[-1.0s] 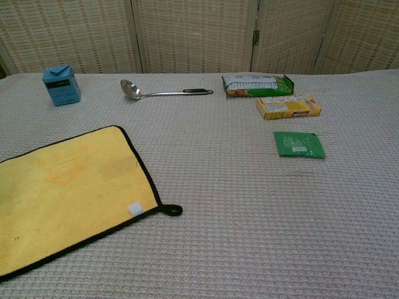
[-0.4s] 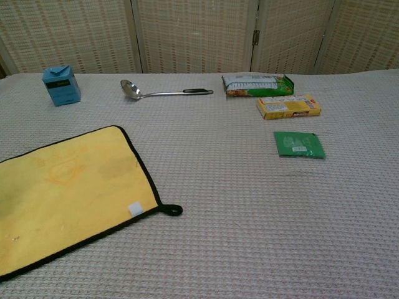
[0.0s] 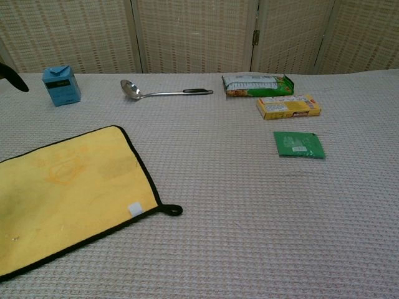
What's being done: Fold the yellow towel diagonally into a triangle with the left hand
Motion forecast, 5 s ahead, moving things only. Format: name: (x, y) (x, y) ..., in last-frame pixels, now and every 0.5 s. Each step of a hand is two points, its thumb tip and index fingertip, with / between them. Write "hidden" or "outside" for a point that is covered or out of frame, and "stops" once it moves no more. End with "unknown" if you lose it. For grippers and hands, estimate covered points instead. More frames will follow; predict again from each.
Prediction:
yellow towel with black trim: (65, 192) (65, 192) (65, 192) (65, 192) (65, 192) (65, 192) (65, 192) (65, 191) (65, 189) (62, 196) (58, 204)
left robot hand: (0, 116)/(27, 91) (69, 115)/(84, 102) (94, 122)/(108, 107) (103, 123)/(115, 110) (108, 121)/(113, 117) (111, 124)/(113, 122) (105, 135)/(110, 126) (107, 133)/(107, 126) (105, 124)/(105, 116) (72, 142)/(76, 134) (41, 174)/(48, 169)

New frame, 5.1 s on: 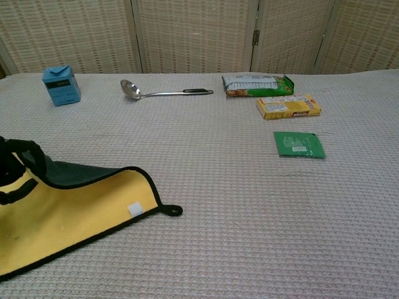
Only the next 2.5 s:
yellow towel with black trim: (57, 206) (56, 207) (54, 210) (54, 212) stops
left robot hand: (36, 181)/(42, 176) (25, 199)/(29, 195) (7, 224)/(10, 219) (0, 249)/(7, 237) (0, 259)/(15, 235) outside

